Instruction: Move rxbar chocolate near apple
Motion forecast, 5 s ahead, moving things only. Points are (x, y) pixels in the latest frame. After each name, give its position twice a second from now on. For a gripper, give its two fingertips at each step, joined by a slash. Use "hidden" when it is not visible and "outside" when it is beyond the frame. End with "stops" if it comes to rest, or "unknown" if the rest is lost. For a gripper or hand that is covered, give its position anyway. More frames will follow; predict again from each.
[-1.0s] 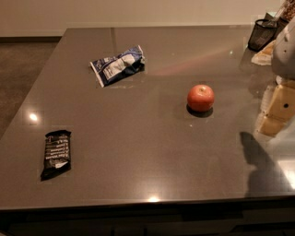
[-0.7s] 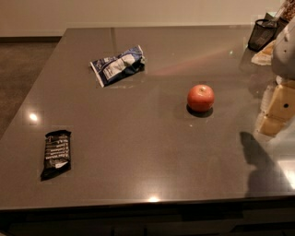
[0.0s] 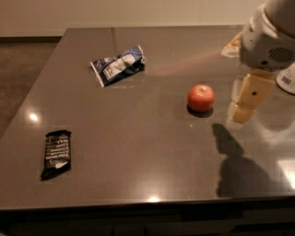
robot gripper with tan fingers: (233, 127)/(223, 53) (202, 116)/(192, 49) (174, 118)/(164, 52) (148, 126)/(139, 58) (121, 133)/(114, 64) (106, 142)/(97, 73) (92, 151)/(80, 82) (84, 162)/(70, 93) (79, 170)/(64, 101) (74, 169)/(61, 111) (70, 163)/(62, 133)

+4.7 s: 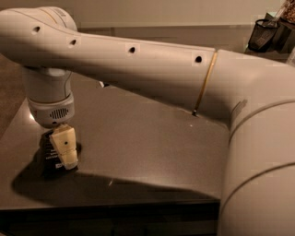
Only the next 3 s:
black chocolate rxbar: (56, 153) (56, 151) (53, 159) (61, 155) (71, 146) (80, 139) (80, 139)
robot gripper with tan fingers: (71, 168)/(60, 119) (70, 161)/(63, 140) (70, 151)/(67, 146) (71, 138)/(69, 133) (80, 123)/(78, 119) (94, 105)/(93, 102) (117, 84)/(116, 81)

